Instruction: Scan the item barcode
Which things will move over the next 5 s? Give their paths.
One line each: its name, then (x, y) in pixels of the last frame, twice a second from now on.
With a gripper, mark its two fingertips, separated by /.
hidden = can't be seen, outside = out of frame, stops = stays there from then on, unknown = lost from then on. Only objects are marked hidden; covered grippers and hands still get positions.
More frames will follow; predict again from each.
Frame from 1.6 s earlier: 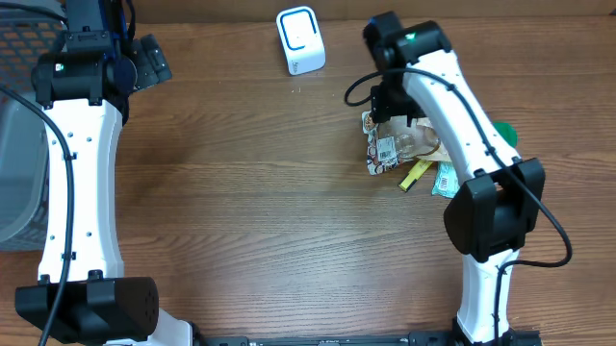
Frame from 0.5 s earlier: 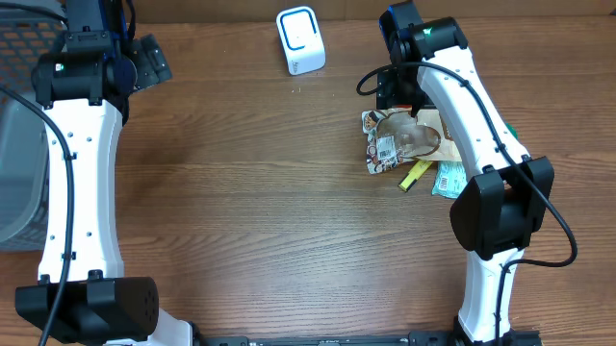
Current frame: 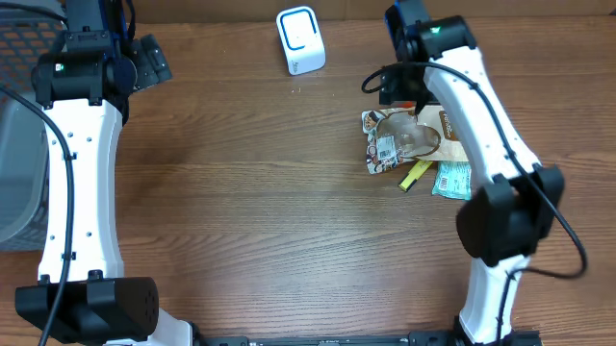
robot's right gripper: (397, 96)/(447, 96) (482, 61)/(556, 76) outside outside (594, 297)/outside (555, 197)/(599, 194) (488, 179)/(521, 182) (451, 186)/(490, 196) (454, 183)/(503, 185) (434, 193)/(485, 190) (433, 194)/(484, 190)

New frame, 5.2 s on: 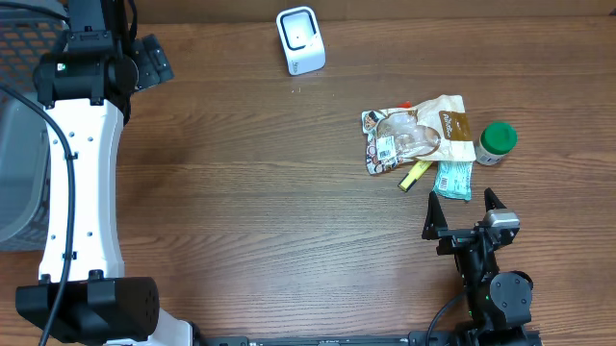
robot's left gripper: (99, 86)/(153, 64) (98, 85)/(152, 63) (2, 109)/(78, 70) (8, 184)/(85, 145) (41, 249)/(109, 216) (41, 202)/(110, 198) (106, 193)/(159, 193) (148, 207)/(190, 193) (143, 208)/(194, 199) stops

